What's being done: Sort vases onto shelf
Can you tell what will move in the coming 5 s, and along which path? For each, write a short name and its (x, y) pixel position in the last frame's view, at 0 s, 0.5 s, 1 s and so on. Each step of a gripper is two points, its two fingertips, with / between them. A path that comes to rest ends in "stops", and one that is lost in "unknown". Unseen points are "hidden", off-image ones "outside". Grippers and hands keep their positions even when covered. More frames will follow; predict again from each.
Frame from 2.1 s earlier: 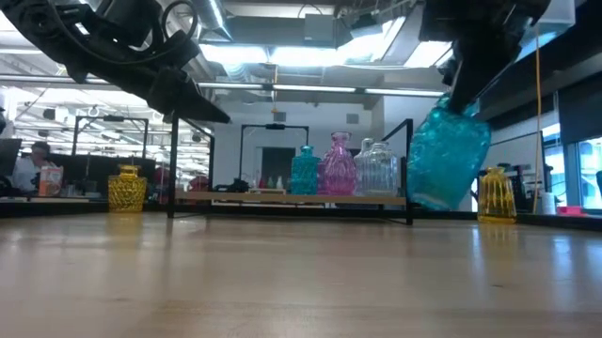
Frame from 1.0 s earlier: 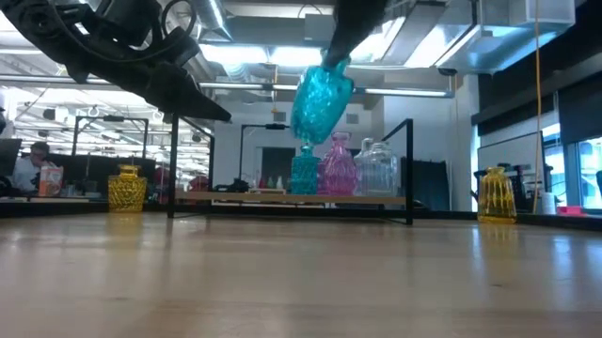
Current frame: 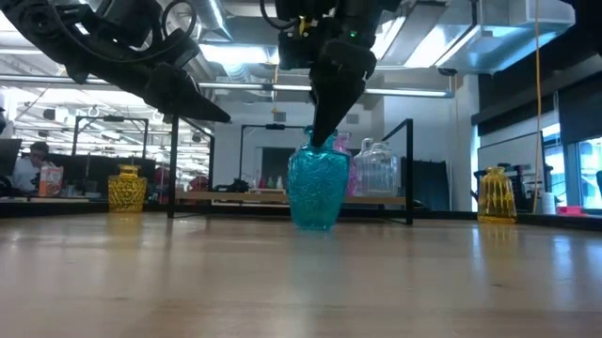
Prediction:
tall teal embossed glass vase: (318, 179) (318, 179) (318, 179) (318, 179) (318, 179) (318, 179) (318, 179) (313, 179) (312, 178) (301, 154) (301, 144)
robot's right gripper: (318, 145)/(317, 147) (317, 120)/(316, 125) (314, 116)/(313, 120) (340, 87)/(335, 95) (349, 81)/(345, 89) (315, 103)/(316, 109) (311, 136)/(316, 139) (305, 134)/(307, 138) (304, 134)/(307, 137) (293, 113)/(299, 114) (293, 104)/(300, 105)

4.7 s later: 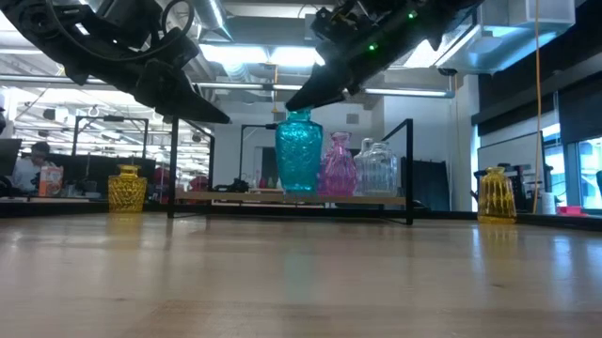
tall teal embossed glass vase: (299, 149) (303, 140) (302, 147) (302, 157) (302, 162) stops
robot's right gripper: (292, 108)/(298, 109) (297, 106)/(305, 107) (297, 113)/(304, 113) (293, 127)/(300, 126) (294, 129)/(301, 128) (293, 130)/(304, 127) (292, 116)/(302, 110) (291, 154)/(294, 148) (292, 161)/(294, 158) (291, 157)/(294, 153) (290, 149)/(293, 146)

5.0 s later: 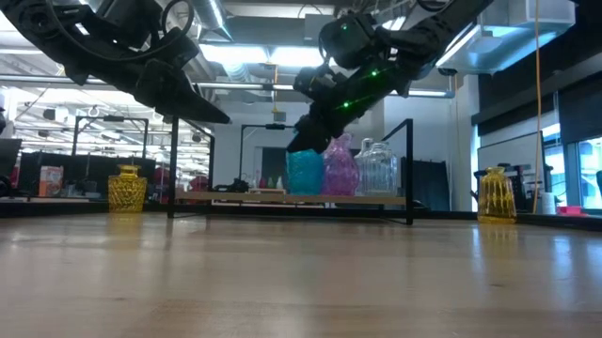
robot's right gripper: (290, 149)/(293, 146) (290, 149)/(294, 146) (290, 145)/(293, 142) (286, 143)/(289, 140) (312, 80)/(313, 80) (480, 75)/(483, 80) (571, 96)/(584, 98) outside outside outside outside

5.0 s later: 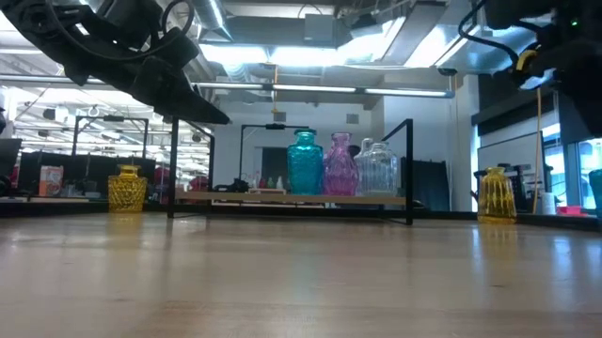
stout teal patterned glass vase: (600, 195) (600, 195) (600, 195) (535, 200) (452, 205) (448, 207) (439, 206) (409, 205) (339, 181) (278, 171) (259, 152)
robot's right gripper: outside outside outside (571, 155)/(576, 156) (528, 165)/(529, 166) (471, 149)/(475, 155) (452, 160)/(441, 174) (422, 212)/(417, 208) (365, 180)/(365, 181) (280, 172)/(288, 172) (274, 164)/(282, 165)

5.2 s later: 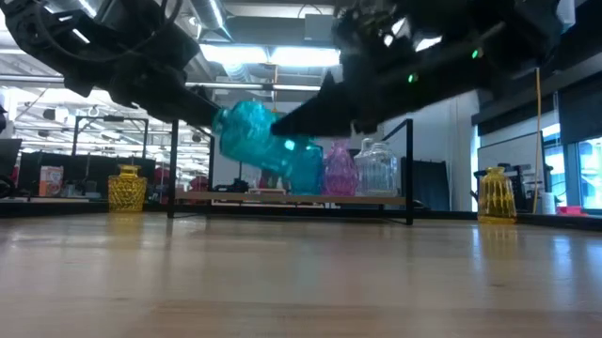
stout teal patterned glass vase: (262, 140) (290, 185) (295, 202) (289, 202) (283, 200) (293, 171) (302, 142) (311, 113) (309, 112) (306, 110) (305, 109)
robot's left gripper: (237, 124)/(224, 118) (236, 126)/(220, 121) (237, 134)/(221, 131) (236, 135)/(220, 132) (237, 134)/(221, 132) (247, 130)/(228, 127) (272, 123)/(256, 120) (274, 119)/(259, 117) (280, 110)/(266, 104) (281, 106)/(267, 100) (282, 98)/(270, 89)
robot's right gripper: (277, 131)/(285, 135) (288, 137)/(297, 137) (303, 174)/(309, 173) (287, 204)/(297, 202) (289, 209)/(297, 203) (319, 146)/(327, 145) (322, 119)/(326, 126) (321, 119)/(325, 127) (320, 123)/(324, 131) (313, 113)/(319, 121) (313, 113)/(319, 121)

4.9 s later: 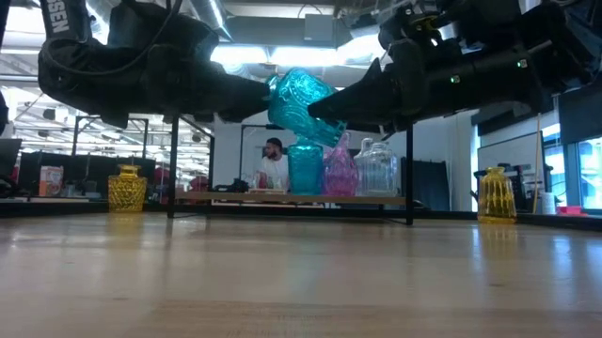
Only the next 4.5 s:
stout teal patterned glass vase: (306, 107) (304, 119) (302, 131) (298, 161) (294, 182) (294, 185) (294, 188) (295, 187) (297, 169) (298, 159)
robot's left gripper: (282, 99)/(269, 90) (288, 101)/(278, 94) (288, 106)/(281, 100) (293, 129)/(290, 126) (298, 151)/(296, 147) (300, 154)/(298, 150) (308, 164)/(307, 161) (307, 158)/(306, 157) (303, 133)/(307, 134) (306, 134)/(310, 133)
robot's right gripper: (313, 113)/(319, 121) (315, 118)/(321, 125) (311, 111)/(321, 124) (330, 117)/(344, 126) (350, 133)/(363, 140) (349, 133)/(363, 140) (350, 133)/(363, 140) (350, 133)/(363, 140) (351, 135)/(364, 142) (352, 140)/(365, 145)

